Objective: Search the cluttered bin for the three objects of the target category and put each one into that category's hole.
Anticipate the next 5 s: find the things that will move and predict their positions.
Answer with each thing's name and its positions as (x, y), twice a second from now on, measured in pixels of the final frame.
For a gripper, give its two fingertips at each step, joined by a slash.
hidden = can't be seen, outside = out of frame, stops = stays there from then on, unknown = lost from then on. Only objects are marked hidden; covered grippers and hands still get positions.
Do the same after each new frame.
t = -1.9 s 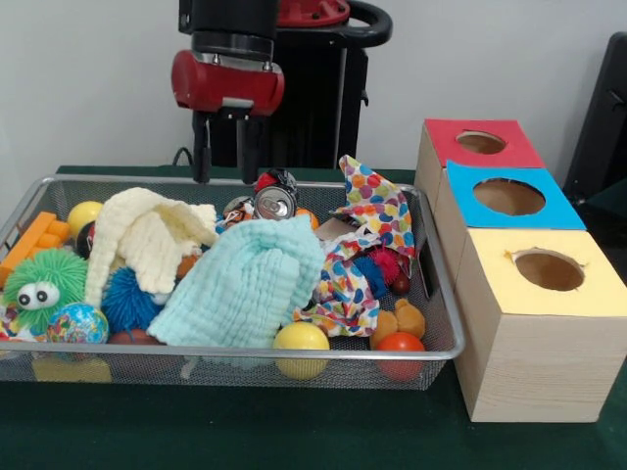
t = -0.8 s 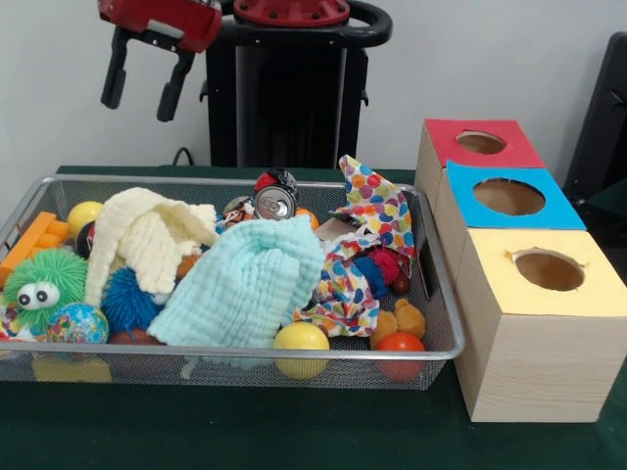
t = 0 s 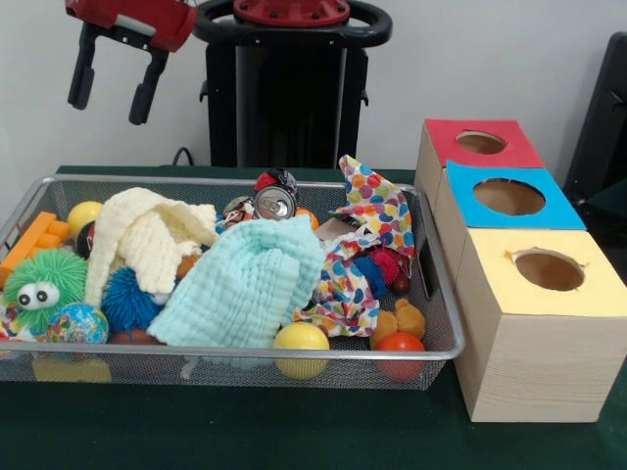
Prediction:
gripper: (122, 116)/(78, 104) (127, 128)/(81, 116) (128, 150)/(83, 140) (106, 178)/(60, 172) (105, 209)/(61, 208) (115, 233)/(73, 235) (98, 238)/(56, 241) (105, 243)/(64, 248) (111, 253)/(70, 258) (87, 261)/(43, 264) (75, 269)/(30, 271)

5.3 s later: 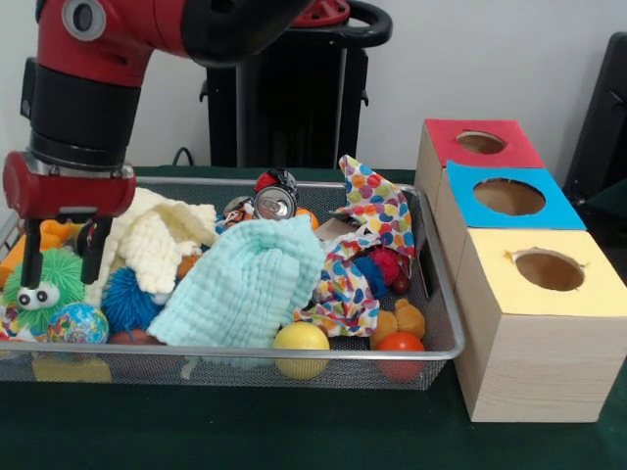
green spiky ball with eyes: (47, 290) (47, 290) (44, 290) (44, 290) (46, 286) (46, 279) (48, 277) (67, 269) (115, 244) (152, 233) (167, 227)
cream cloth: (145, 237) (145, 237) (145, 237) (145, 237) (147, 239) (147, 239) (148, 239) (155, 235) (177, 228) (195, 225) (203, 223)
gripper: (77, 283)/(33, 288) (85, 314)/(47, 324) (66, 299)/(32, 312) (70, 293)/(40, 308) (84, 290)/(56, 307) (65, 281)/(63, 282) (60, 277)/(60, 277) (84, 265)/(84, 265) (134, 235)/(134, 235) (170, 220)/(170, 220) (184, 219)/(184, 219)

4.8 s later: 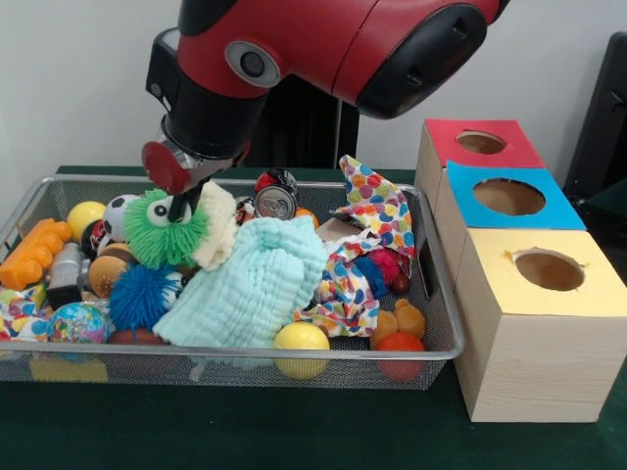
green spiky ball with eyes: (167, 229) (166, 223) (163, 216) (163, 214) (161, 214) (149, 194) (121, 142) (112, 123) (122, 171) (114, 189) (115, 190)
cream cloth: (203, 224) (204, 220) (205, 215) (206, 214) (205, 214) (200, 215) (186, 221) stops
gripper: (179, 219)/(179, 219) (180, 210)/(180, 210) (175, 202)/(175, 202) (175, 202)/(175, 202) (174, 203)/(174, 203) (161, 188)/(161, 188) (119, 119)/(119, 119) (112, 99)/(112, 99) (129, 92)/(96, 98) (132, 91)/(98, 96) (158, 101)/(120, 102)

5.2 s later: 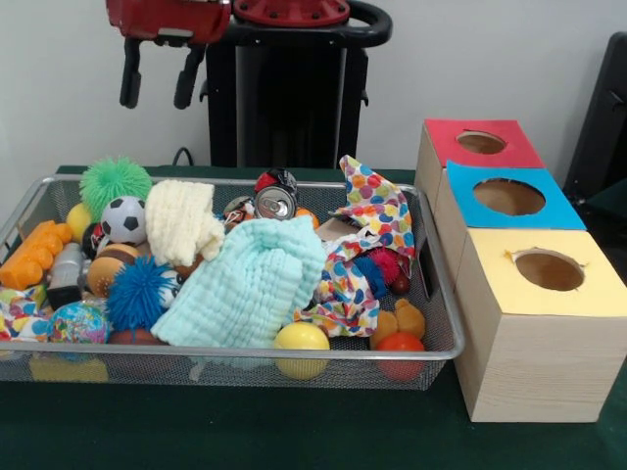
gripper: (170, 104)/(132, 104) (155, 100)/(112, 95) (110, 113)/(63, 105) (116, 156)/(72, 153) (142, 198)/(101, 200) (149, 228)/(108, 234) (143, 255)/(102, 263) (150, 276)/(111, 286) (157, 288)/(118, 299) (165, 307)/(129, 320) (132, 298)/(100, 313)

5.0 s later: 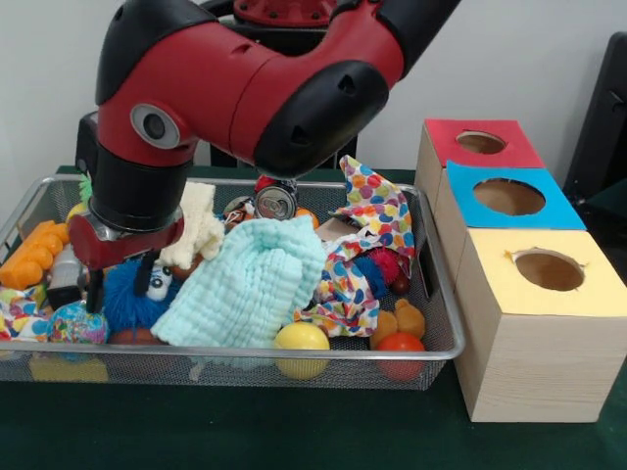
blue spiky ball with eyes: (140, 293) (139, 288) (142, 287) (142, 287) (144, 290) (143, 292) (141, 297) (144, 296) (153, 292) (152, 293) (148, 296)
gripper: (134, 300)/(101, 315) (132, 276)/(101, 293) (142, 267)/(112, 285) (144, 268)/(114, 285) (150, 276)/(120, 294) (146, 291)/(125, 305) (142, 307)/(142, 307) (141, 307)/(141, 307) (165, 240)/(165, 240) (205, 164)/(205, 164) (208, 107)/(208, 107)

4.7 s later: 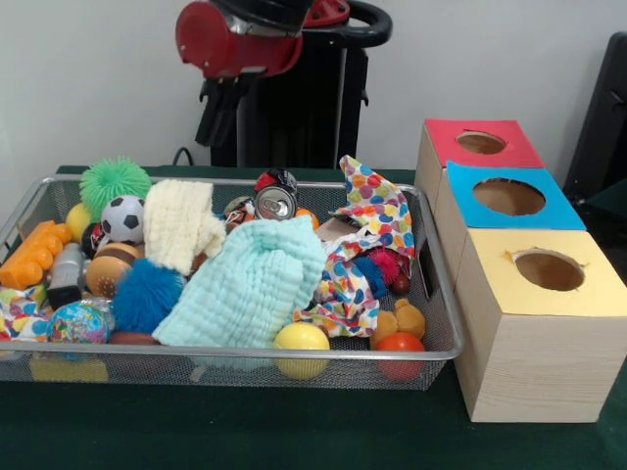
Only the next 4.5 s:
gripper: (212, 140)/(212, 140) (203, 90)/(203, 90) (202, 79)/(202, 79) (198, 110)/(198, 110) (173, 137)/(173, 137) (141, 181)/(141, 181) (168, 223)/(168, 223) (186, 224)/(186, 224) (207, 216)/(172, 225) (210, 214)/(176, 223)

